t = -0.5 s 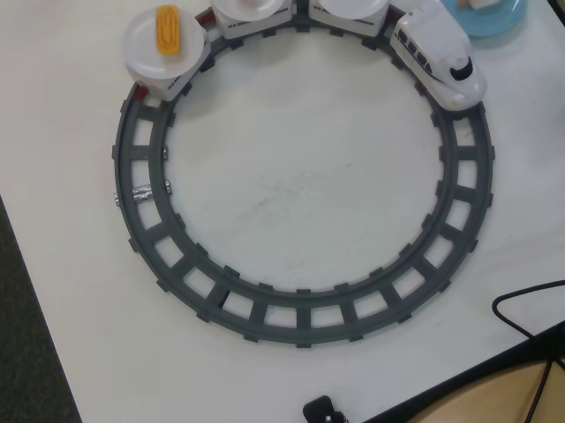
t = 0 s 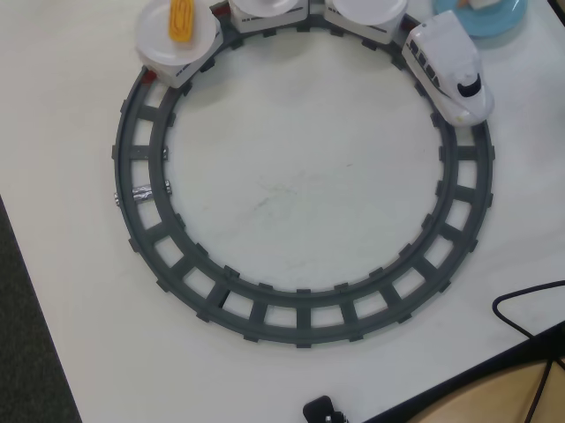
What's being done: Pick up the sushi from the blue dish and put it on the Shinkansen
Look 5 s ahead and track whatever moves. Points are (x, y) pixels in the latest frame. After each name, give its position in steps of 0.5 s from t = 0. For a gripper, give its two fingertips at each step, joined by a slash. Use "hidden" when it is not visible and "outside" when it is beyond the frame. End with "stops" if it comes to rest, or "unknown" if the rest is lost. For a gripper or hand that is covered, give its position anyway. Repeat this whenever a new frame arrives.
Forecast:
orange salmon sushi: (478, 2) (478, 2) (478, 2) (478, 2) (478, 2) (482, 2) (489, 1) (504, 20) (526, 65) (513, 102) (492, 145)
white toy Shinkansen engine: (448, 69) (456, 84) (463, 100) (468, 118) (472, 136) (473, 153) (473, 169) (472, 186) (468, 202) (462, 217) (453, 234)
train car with white plate: (367, 7) (383, 12) (399, 18) (414, 28) (427, 38) (438, 49) (449, 62) (459, 75) (466, 90) (473, 106) (478, 124)
train car with white plate: (269, 1) (285, 0) (301, 0) (318, 0) (335, 1) (351, 3) (367, 5) (383, 10) (398, 18) (413, 27) (428, 38)
train car with white plate: (178, 38) (192, 28) (205, 18) (221, 12) (237, 6) (253, 3) (269, 1) (285, 0) (302, 0) (318, 0) (336, 0)
yellow egg sushi: (181, 18) (194, 10) (207, 3) (222, 1) (237, 0) hidden hidden hidden hidden hidden hidden
red and white octopus sushi: hidden hidden hidden hidden hidden hidden hidden (384, 0) (404, 2) (421, 8) (436, 19)
robot gripper: outside outside outside outside (475, 0)/(490, 11) (479, 0)/(492, 9) (485, 0)/(494, 7) (501, 15)/(508, 26) (523, 53)/(528, 72) (505, 93)/(512, 110) (483, 136)/(492, 151)

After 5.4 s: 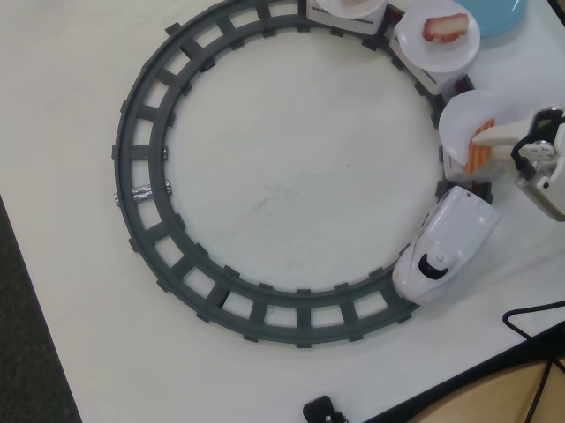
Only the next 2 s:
orange salmon sushi: (482, 148) (487, 159) (492, 170) (488, 180) (482, 197)
white toy Shinkansen engine: (446, 245) (436, 256) (426, 267) (412, 278) (396, 289)
train car with white plate: (479, 135) (479, 149) (479, 164) (477, 180) (472, 197)
train car with white plate: (437, 47) (445, 57) (454, 68) (463, 80) (469, 95)
train car with white plate: (348, 1) (361, 4) (375, 7) (389, 13) (404, 20)
yellow egg sushi: hidden hidden (387, 0) (402, 1) (417, 9)
red and white octopus sushi: (446, 28) (455, 40) (463, 52) (472, 67) (480, 83)
robot gripper: (472, 140)/(484, 153) (476, 142)/(490, 167) (480, 143)/(496, 180) (492, 115)/(509, 140) outside

